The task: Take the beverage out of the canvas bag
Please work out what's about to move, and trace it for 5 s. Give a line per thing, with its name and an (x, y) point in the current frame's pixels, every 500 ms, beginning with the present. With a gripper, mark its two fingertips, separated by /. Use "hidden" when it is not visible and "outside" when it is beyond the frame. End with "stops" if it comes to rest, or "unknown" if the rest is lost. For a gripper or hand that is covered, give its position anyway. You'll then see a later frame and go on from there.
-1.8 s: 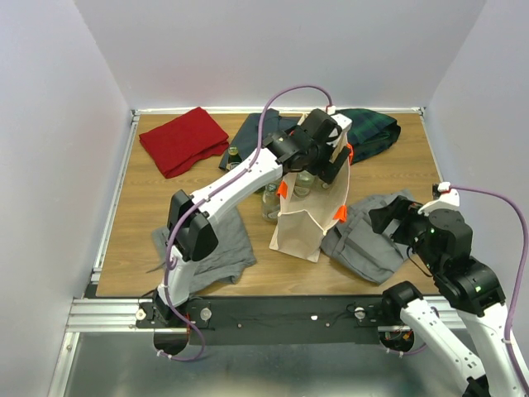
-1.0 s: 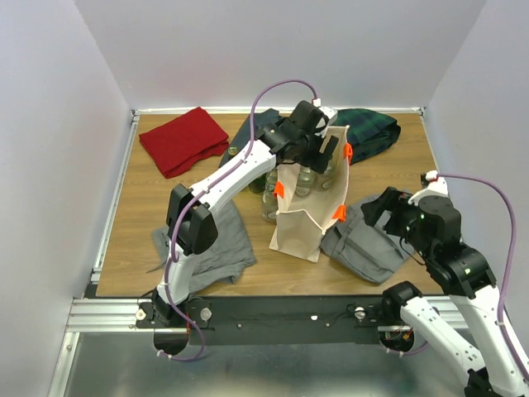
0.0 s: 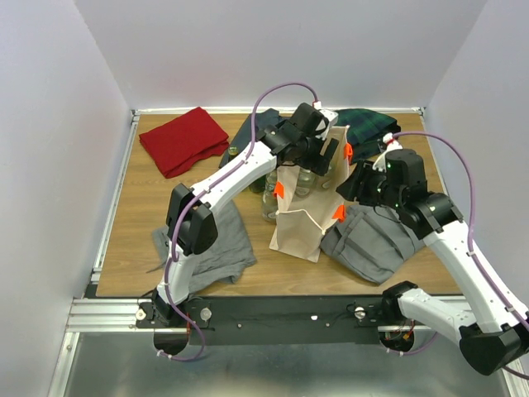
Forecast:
robot's left gripper: (304, 160)/(326, 171) (301, 156)/(323, 170) (304, 155)/(324, 172) (303, 161)/(317, 175) (303, 161)/(318, 176) (305, 163)/(316, 173) (305, 164)/(318, 174) (307, 165)/(313, 170) (307, 165)/(314, 170) (306, 168)/(313, 173) (307, 172)/(313, 178)
robot's right gripper: (337, 188)/(351, 191) (340, 196)/(347, 197) (341, 198)/(346, 198) (341, 198)/(347, 200) stops

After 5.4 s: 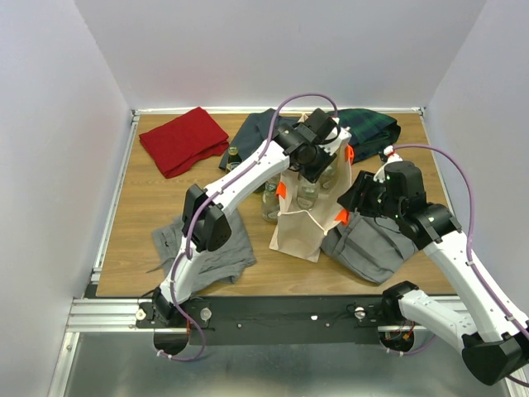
clear glass bottle: (308, 190) (308, 185) (309, 180) (309, 174) (309, 170) (304, 164) (291, 154) (272, 153) (251, 155) (241, 165) (241, 178)
robot's left gripper: (309, 174)/(315, 180) (309, 169)/(315, 175) (309, 165)/(316, 171) (309, 157)/(316, 163) (307, 149)/(315, 155) (300, 140)/(308, 146) (287, 130)/(296, 136) (264, 123)/(275, 129) (243, 130)/(253, 134) (235, 141)/(245, 144) (236, 160)/(245, 163)

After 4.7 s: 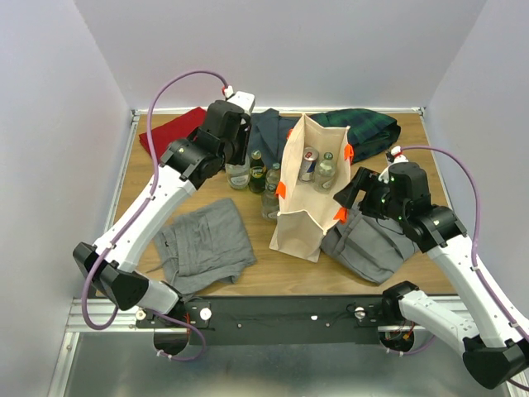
clear glass bottle: (238, 170) (242, 184) (246, 185) (250, 187) (253, 189) stops
robot's left gripper: (233, 146)/(243, 149) (238, 165)/(247, 167) (243, 167)/(251, 169) (246, 167)/(255, 169) (248, 171)/(256, 173) (249, 173)/(257, 175) (250, 173)/(258, 175) (251, 169)/(263, 171) (248, 165)/(265, 168) (244, 133)/(273, 140) (292, 142)/(316, 160)
robot's right gripper: (336, 196)/(359, 203) (336, 196)/(359, 203) (335, 196)/(358, 203) (335, 196)/(358, 204) (335, 196)/(358, 203) (334, 197)/(358, 204) (334, 197)/(357, 204) (334, 198)/(357, 206) (335, 198)/(358, 206) (337, 199)/(361, 207) (346, 200)/(371, 208)

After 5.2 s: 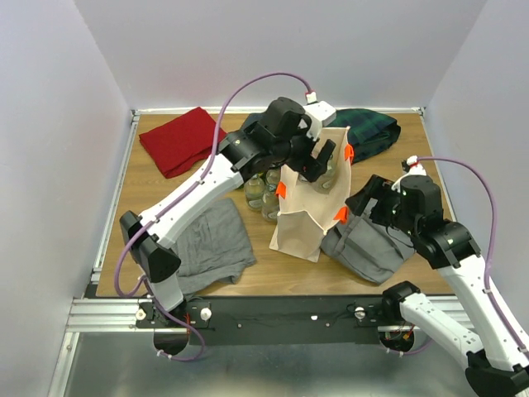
robot's left gripper: (302, 149)/(325, 169) (312, 149)/(334, 166) (316, 155)/(336, 170) (323, 154)/(341, 168) (322, 153)/(340, 165) (322, 150)/(340, 161) (323, 152)/(339, 161) stops

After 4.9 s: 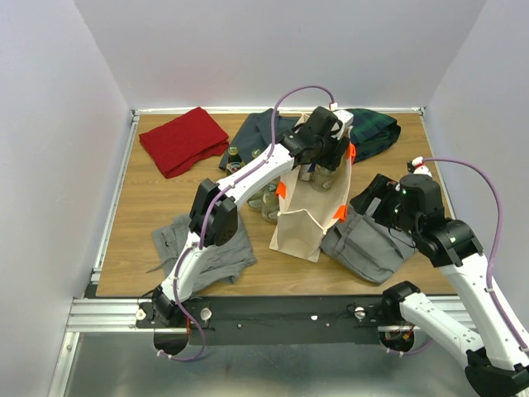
clear glass bottle: (325, 172) (325, 172) (325, 172) (325, 173) (324, 175) (321, 183) (320, 190) (319, 187) (319, 184) (316, 182) (309, 171)
robot's left gripper: (322, 155)/(338, 164) (324, 156)/(336, 163) (325, 157)/(333, 162) (326, 156)/(333, 160) (324, 158)/(331, 162) (323, 165)/(329, 170) (322, 171)/(329, 176) (322, 166)/(329, 171) (325, 165)/(332, 171) (322, 161)/(328, 168) (313, 150)/(320, 157)

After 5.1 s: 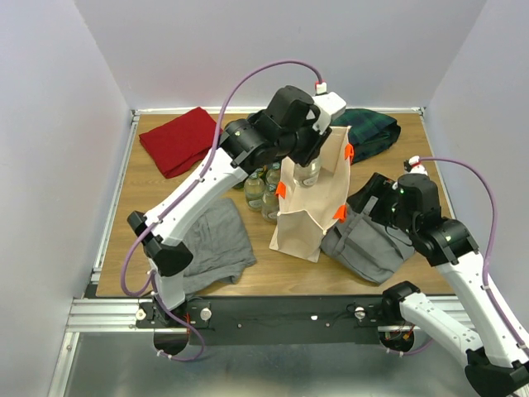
clear glass bottle: (308, 169) (298, 161) (285, 155) (256, 150) (239, 158) (230, 166) (229, 173) (233, 175) (233, 180) stops
robot's left gripper: (311, 146)/(318, 154) (301, 138)/(309, 145) (283, 131)/(293, 138) (251, 124)/(262, 129) (232, 132)/(242, 136) (219, 144)/(229, 147) (219, 154)/(228, 156) (224, 156)/(233, 158) (226, 160)/(235, 162) stops

